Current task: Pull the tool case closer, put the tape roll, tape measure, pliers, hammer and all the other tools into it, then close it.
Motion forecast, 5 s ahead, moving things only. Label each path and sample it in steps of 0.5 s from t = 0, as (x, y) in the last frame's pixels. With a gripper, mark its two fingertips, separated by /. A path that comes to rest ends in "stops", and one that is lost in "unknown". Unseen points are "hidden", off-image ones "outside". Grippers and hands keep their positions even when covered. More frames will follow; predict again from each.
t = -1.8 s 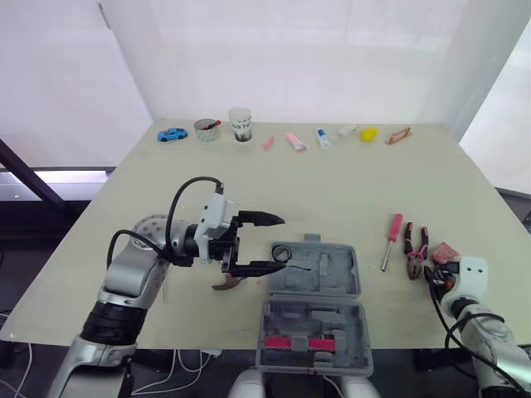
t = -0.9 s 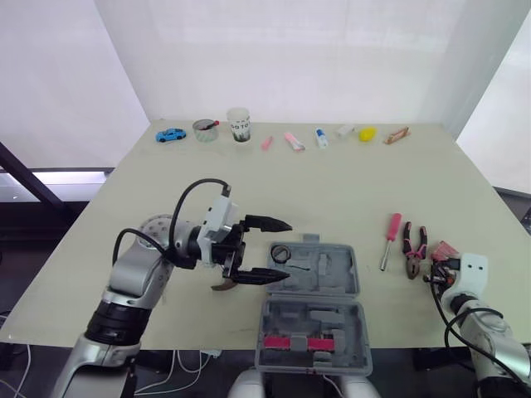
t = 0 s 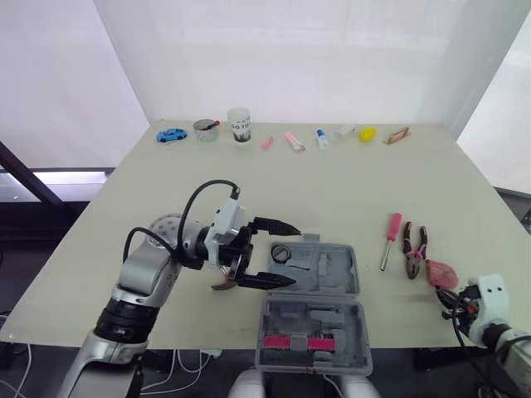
pink tape measure: (441, 274) (412, 305) (411, 309) (411, 311) (412, 309) (412, 309) (412, 309) (412, 309) (411, 308) (409, 303) (397, 257)
left gripper: (301, 233)/(296, 281) (307, 241)/(300, 292) (305, 244)/(296, 296) (303, 247)/(293, 300) (303, 249)/(293, 300) (300, 249)/(290, 300) (286, 249)/(275, 302) (272, 250)/(261, 305) (261, 249)/(251, 304) (257, 244)/(248, 298) (257, 242)/(252, 294)
right gripper: (441, 284)/(435, 288) (405, 313)/(398, 318) (405, 319)/(400, 323) (407, 324)/(403, 330) (415, 320)/(413, 343) (426, 298)/(419, 335) (418, 294)/(418, 333) (410, 291)/(418, 330) (405, 289)/(416, 327) (404, 287)/(412, 319) (392, 245)/(395, 272)

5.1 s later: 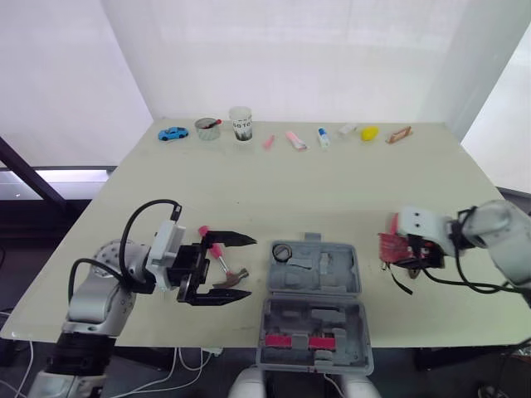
pink tape measure: (395, 248) (355, 254) (347, 261) (342, 259) (340, 258) (338, 257) (335, 259) (332, 260) (334, 259) (337, 258) (339, 257)
pink and black pliers: (416, 250) (416, 250) hidden (416, 250) (416, 250) (414, 250) (408, 251) (402, 251) (405, 251) (409, 250) (413, 250)
left gripper: (257, 241)/(252, 293) (248, 238)/(246, 284) (241, 235)/(241, 280) (241, 236)/(242, 281) (243, 235)/(243, 281) (243, 231)/(246, 275) (236, 231)/(241, 271) (229, 231)/(237, 268) (192, 248)/(208, 275) (147, 269)/(173, 284) (128, 277)/(159, 287)
right gripper: (390, 236)/(392, 263) (350, 243)/(353, 268) (342, 249)/(343, 275) (341, 247)/(342, 270) (350, 242)/(351, 263) (339, 243)/(335, 257) (331, 245)/(327, 257) (323, 247)/(320, 257) (379, 266)/(366, 277) (452, 289)/(426, 301) (486, 297)/(453, 312)

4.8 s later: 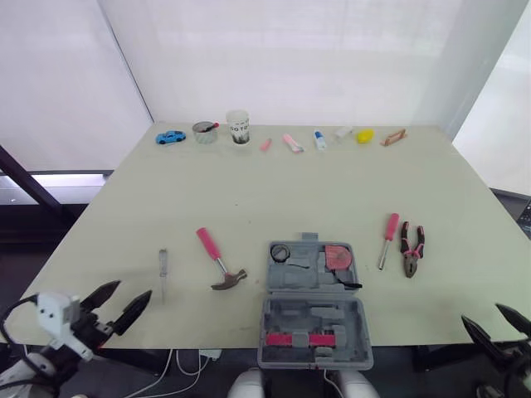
pink and black pliers: (412, 250) (413, 250) (415, 250) (416, 250) (416, 250) (416, 250) (416, 250) (414, 250) (412, 248) (427, 249) (433, 243)
left gripper: (120, 281)/(152, 290) (141, 272)/(171, 282) (161, 263)/(190, 274) (181, 254)/(209, 266) (210, 240)/(235, 261) (248, 231)/(258, 268) (267, 227)/(267, 269) (269, 226)/(269, 269) (270, 227)/(269, 269) (268, 227)/(267, 269) (264, 225)/(261, 269)
right gripper: (495, 303)/(461, 316) (471, 288)/(441, 306) (447, 273)/(420, 296) (422, 257)/(400, 286) (417, 243)/(392, 268) (421, 246)/(391, 254) (421, 257)/(399, 260) (418, 257)/(399, 259) (416, 258)/(404, 260) (432, 260)/(423, 262) (445, 252)/(438, 260)

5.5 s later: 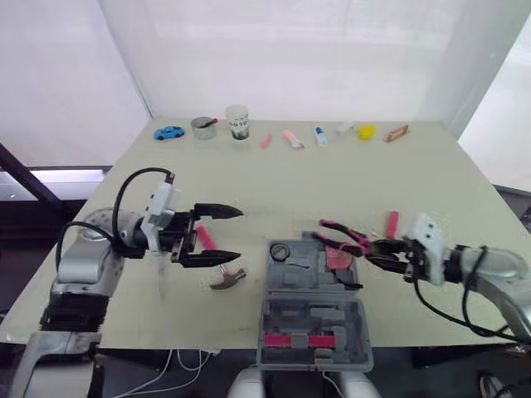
pink and black pliers: (350, 241) (322, 261) (301, 274) stops
left gripper: (244, 214)/(241, 255) (229, 225)/(225, 268) (221, 232)/(216, 275) (223, 233)/(217, 275) (226, 233)/(221, 275) (228, 233)/(224, 275) (226, 236)/(224, 277) (201, 251)/(207, 286) (151, 276)/(171, 299) (114, 295)/(145, 309) (129, 290)/(158, 307)
right gripper: (369, 244)/(365, 255) (339, 257)/(337, 268) (316, 266)/(315, 276) (316, 270)/(315, 279) (309, 268)/(307, 274) (299, 262)/(297, 266) (300, 265)/(298, 269) (333, 273)/(325, 278) (417, 289)/(394, 297) (482, 301)/(448, 311) (473, 294)/(441, 308)

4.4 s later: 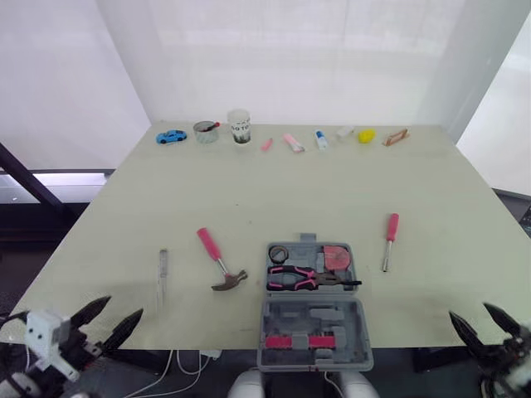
pink tape measure: (339, 257) (339, 257) (339, 257) (339, 257) (339, 257) (339, 257) (339, 257) (340, 257) (341, 254) (340, 249) (338, 244)
pink and black pliers: (302, 278) (302, 278) (302, 278) (302, 278) (302, 278) (302, 278) (302, 278) (304, 277) (306, 272) (306, 267) (304, 262)
grey tool case: (313, 305) (313, 305) (313, 305) (313, 305) (313, 305) (313, 305) (313, 305) (314, 305) (315, 299) (315, 293) (314, 287)
left gripper: (111, 296)/(143, 309) (126, 291)/(155, 307) (153, 281)/(178, 303) (212, 281)/(219, 299) (242, 293)/(243, 300) (254, 296)/(255, 300) (261, 296)/(261, 299) (270, 292)/(270, 296) (274, 286)/(273, 290) (275, 279)/(273, 283) (274, 275)/(273, 279)
right gripper: (484, 303)/(450, 312) (474, 295)/(443, 309) (458, 285)/(430, 304) (408, 285)/(397, 296) (375, 296)/(374, 299) (363, 297)/(362, 300) (356, 295)/(355, 298) (355, 295)/(354, 298) (354, 290)/(355, 293) (353, 283)/(354, 287) (351, 278)/(352, 281)

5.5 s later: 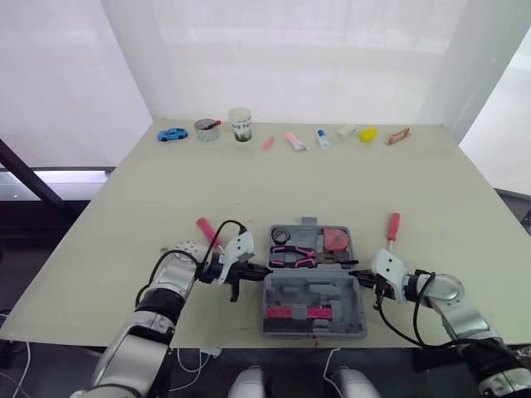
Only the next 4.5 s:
pink tape measure: (335, 240) (336, 235) stops

